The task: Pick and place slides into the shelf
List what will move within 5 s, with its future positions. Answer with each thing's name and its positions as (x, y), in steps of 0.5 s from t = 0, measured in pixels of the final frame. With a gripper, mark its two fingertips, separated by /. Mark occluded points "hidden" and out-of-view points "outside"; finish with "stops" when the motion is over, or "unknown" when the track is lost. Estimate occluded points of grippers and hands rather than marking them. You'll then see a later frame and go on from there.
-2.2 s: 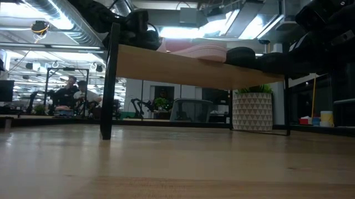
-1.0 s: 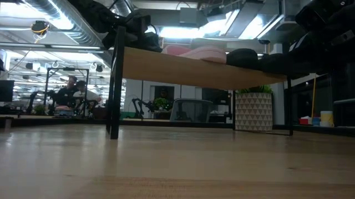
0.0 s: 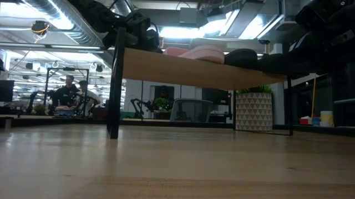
robot's left gripper: (165, 56)/(165, 56) (166, 55)/(166, 55) (167, 59)/(167, 52) (167, 59)/(168, 51) (171, 44)/(171, 36) (163, 32)/(163, 24) (136, 0)/outside outside outside outside outside
robot's right gripper: (257, 67)/(257, 68) (257, 68)/(257, 68) (257, 67)/(257, 68) (257, 67)/(257, 68) (258, 68)/(257, 68) (258, 68)/(258, 68) (256, 62)/(256, 62) (256, 59)/(256, 60) (255, 55)/(255, 56) (250, 43)/(250, 44) (250, 44)/(250, 45)

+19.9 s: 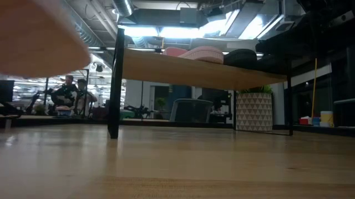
pink slide: (27, 34) (90, 5) (117, 1) (134, 1) (139, 10) (143, 18) (146, 25) (147, 28) (149, 31) (150, 33) (151, 36)
black slide: (273, 65) (271, 67) (268, 69) stops
robot's left gripper: outside outside outside outside (133, 6)/(133, 6) (133, 19)/(133, 19) (137, 25)/(137, 25) (135, 28)/(135, 28) (135, 34)/(135, 34) (134, 35)/(135, 36) (133, 36)/(135, 37)

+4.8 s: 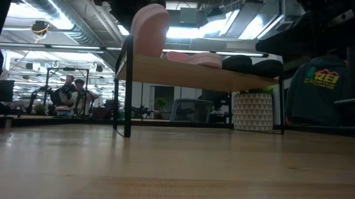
pink slide: (149, 33) (153, 41) (154, 44) (154, 45) (154, 45) (154, 45) stops
robot's left gripper: (134, 36)/(135, 36) (131, 36)/(137, 38) (127, 39)/(134, 42) (126, 41)/(132, 43) (127, 42)/(129, 43) (127, 43)/(128, 43) (126, 41)/(126, 41) (124, 39)/(124, 39) (123, 39)/(123, 40) (122, 37)/(125, 38) (129, 14)/(132, 14)

